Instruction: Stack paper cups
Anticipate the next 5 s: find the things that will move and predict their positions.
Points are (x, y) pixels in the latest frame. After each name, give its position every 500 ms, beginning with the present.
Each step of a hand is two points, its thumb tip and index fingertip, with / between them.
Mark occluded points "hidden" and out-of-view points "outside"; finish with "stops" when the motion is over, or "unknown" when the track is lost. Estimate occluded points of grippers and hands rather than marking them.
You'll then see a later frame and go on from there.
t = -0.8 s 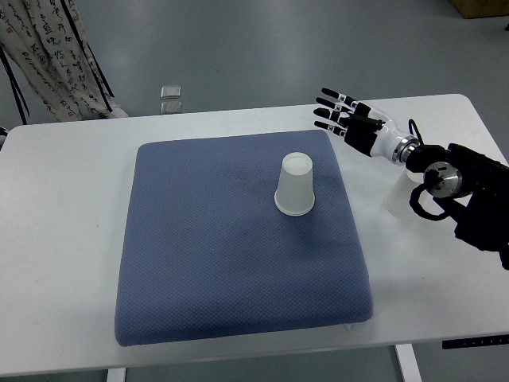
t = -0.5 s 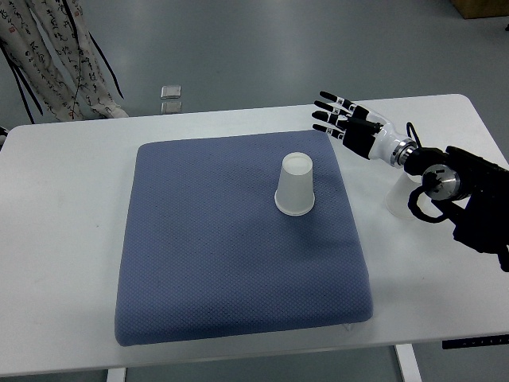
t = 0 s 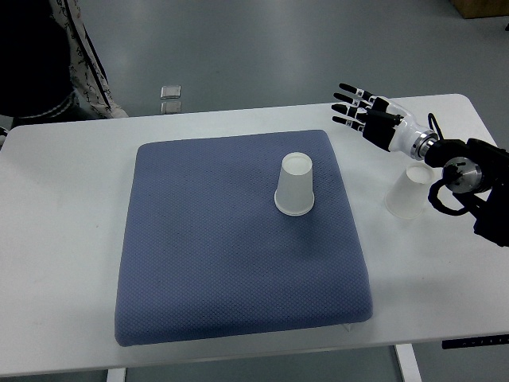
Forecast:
white paper cup: (409, 192) (409, 192) (409, 192) (409, 192) (409, 192) (408, 190) (400, 158) (340, 122) (314, 124) (306, 135) (302, 139)
black and white robot hand: (355, 117)/(332, 119) (353, 121)/(350, 112) (374, 138)/(371, 112) (414, 172)/(390, 131) (420, 196)/(394, 157) (412, 195)/(397, 176) (406, 161)/(389, 143) (347, 125)/(326, 107) (322, 126)/(298, 110) (314, 138)/(289, 123) (311, 142)/(285, 127)

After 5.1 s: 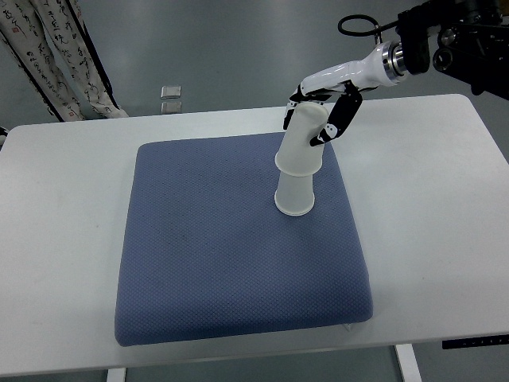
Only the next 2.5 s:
white paper cup: (301, 140) (299, 156) (297, 173) (296, 182) stops
black and white robot hand: (310, 143)/(284, 128) (314, 161)/(279, 139) (318, 173)/(276, 143) (316, 135)/(293, 111) (316, 102)/(309, 98) (327, 112)/(301, 115)

